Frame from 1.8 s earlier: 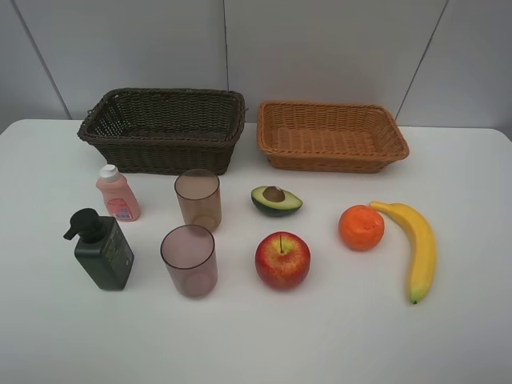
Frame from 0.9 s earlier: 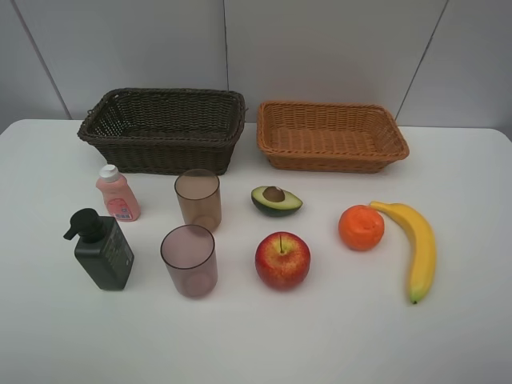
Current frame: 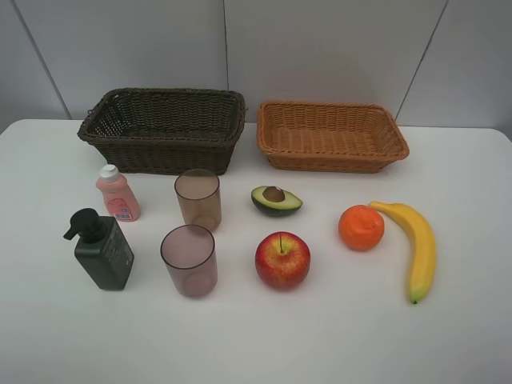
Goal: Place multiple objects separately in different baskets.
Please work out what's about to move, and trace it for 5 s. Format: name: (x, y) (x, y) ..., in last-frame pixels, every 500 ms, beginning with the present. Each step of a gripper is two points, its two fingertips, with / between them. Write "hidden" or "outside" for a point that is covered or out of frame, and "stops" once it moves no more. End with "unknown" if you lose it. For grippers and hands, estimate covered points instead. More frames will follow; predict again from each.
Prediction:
yellow banana: (417, 244) (417, 244) (417, 244) (417, 244) (417, 244) (417, 244) (417, 244) (418, 244) (423, 245) (427, 246) (431, 230)
black robot gripper: outside (486, 174)/(510, 186) (465, 180)/(510, 193) (435, 205)/(501, 218) (414, 229)/(479, 241) (402, 246)/(463, 255) (401, 250)/(461, 259) (404, 254)/(458, 261) (412, 255)/(454, 258) (419, 255)/(451, 255) (423, 240)/(456, 239)

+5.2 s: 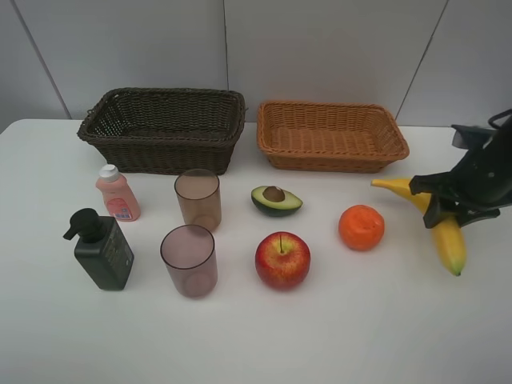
yellow banana: (434, 217) (420, 158) (397, 114) (377, 105) (360, 119) (343, 133) (338, 136) stops
black robot gripper: (426, 226)/(459, 225) (415, 169)/(446, 161) (395, 126)/(421, 116) (377, 111)/(400, 101) (361, 115)/(384, 105) (346, 119)/(367, 110) (339, 121)/(368, 109) (335, 120)/(373, 105) (333, 110)/(373, 89) (341, 116)/(377, 94) (338, 138)/(378, 116)

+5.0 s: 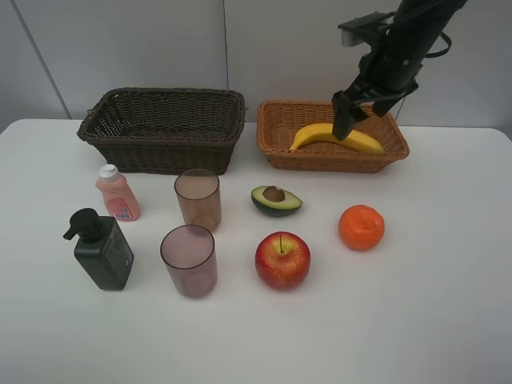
orange: (362, 227) (362, 227) (362, 227) (362, 227) (362, 227) (365, 229) (368, 230) (375, 205) (373, 158) (360, 102) (357, 104)
black robot gripper: (338, 138)/(378, 116) (334, 183)/(378, 162) (333, 216)/(380, 197) (334, 229)/(382, 210) (336, 237)/(384, 219) (342, 238)/(384, 219) (345, 239)/(386, 219) (350, 214)/(393, 193) (348, 167)/(389, 146) (336, 110)/(373, 91) (337, 111)/(369, 95)

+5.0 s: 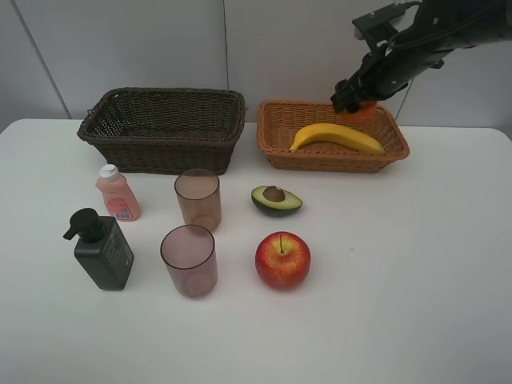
yellow banana: (338, 137) (338, 137) (335, 132) (332, 127) (335, 129) stops
orange: (357, 104) (349, 109) (345, 123) (342, 135) (351, 142) stops
black robot gripper: (337, 111)/(369, 95) (330, 114)/(362, 100) (328, 116)/(366, 102) (326, 118)/(370, 103) (326, 118)/(370, 103) (327, 109)/(370, 92) (315, 124)/(352, 103) (287, 155)/(318, 131) (271, 186)/(299, 161) (265, 206)/(291, 180) (260, 219)/(287, 190)

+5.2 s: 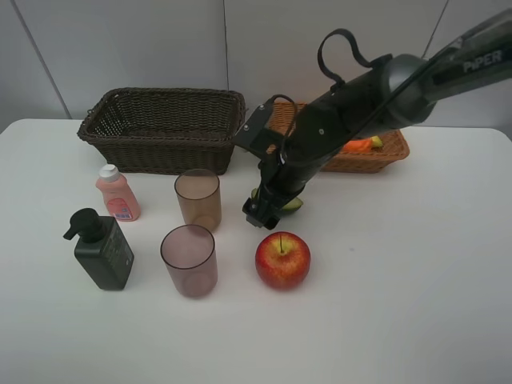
avocado half: (276, 201) (276, 201) (276, 201) (276, 201) (277, 201) (281, 202) (293, 184) (300, 147) (307, 126) (315, 120) (322, 115)
black robot gripper: (258, 224)/(286, 194) (256, 229)/(284, 197) (258, 229)/(283, 198) (259, 229)/(281, 199) (261, 229)/(282, 199) (264, 229)/(284, 199) (273, 210)/(295, 182) (278, 164)/(304, 143) (285, 138)/(312, 120) (295, 133)/(319, 116) (305, 128)/(327, 112)

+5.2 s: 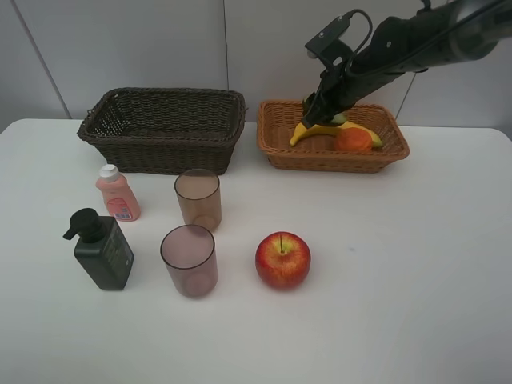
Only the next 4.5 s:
avocado half: (324, 114) (310, 131) (303, 140) stops
black robot gripper: (308, 126)/(330, 111) (308, 126)/(331, 111) (305, 128)/(334, 111) (303, 130)/(336, 110) (304, 132)/(336, 112) (305, 133)/(336, 113) (295, 190)/(326, 158) (284, 255)/(315, 208) (275, 278)/(303, 234) (270, 290)/(298, 251)

